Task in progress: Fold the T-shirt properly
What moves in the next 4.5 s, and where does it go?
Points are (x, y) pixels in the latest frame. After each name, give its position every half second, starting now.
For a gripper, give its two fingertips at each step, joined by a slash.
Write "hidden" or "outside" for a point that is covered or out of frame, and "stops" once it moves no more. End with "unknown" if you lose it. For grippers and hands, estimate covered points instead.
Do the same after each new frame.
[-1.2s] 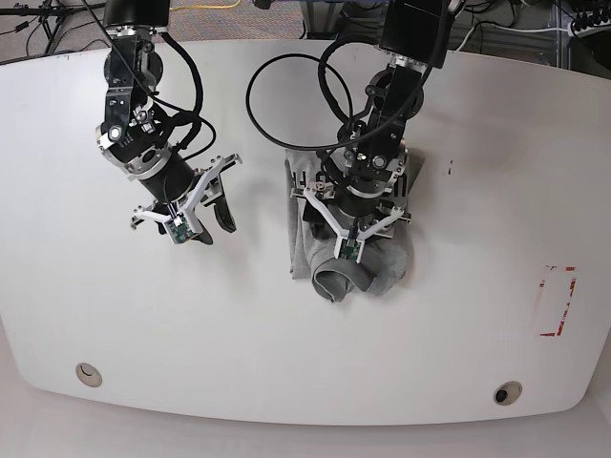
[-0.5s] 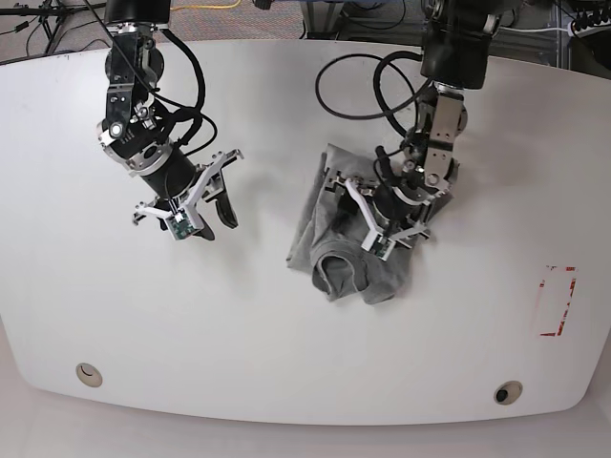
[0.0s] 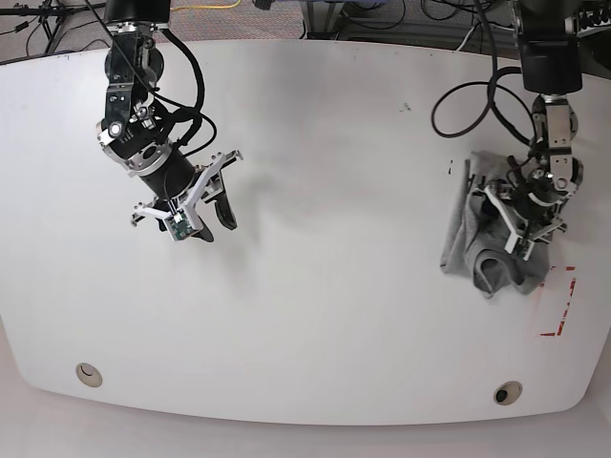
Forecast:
grey T-shirt with black lettering: (504, 221) (567, 178) (600, 155) stops
robot's left gripper: (510, 238)/(483, 226) (578, 193)/(553, 181) (609, 181)/(586, 168) (564, 254)/(536, 236) (486, 220)/(453, 204) (453, 85)/(419, 69) (440, 4)/outside outside outside (426, 5)/(401, 3)
robot's right gripper: (232, 231)/(213, 241) (235, 232)/(215, 242) (236, 218)/(217, 228) (234, 216)/(214, 227) (193, 193)/(174, 199) (219, 101)/(199, 107) (226, 11)/(207, 16) outside outside outside

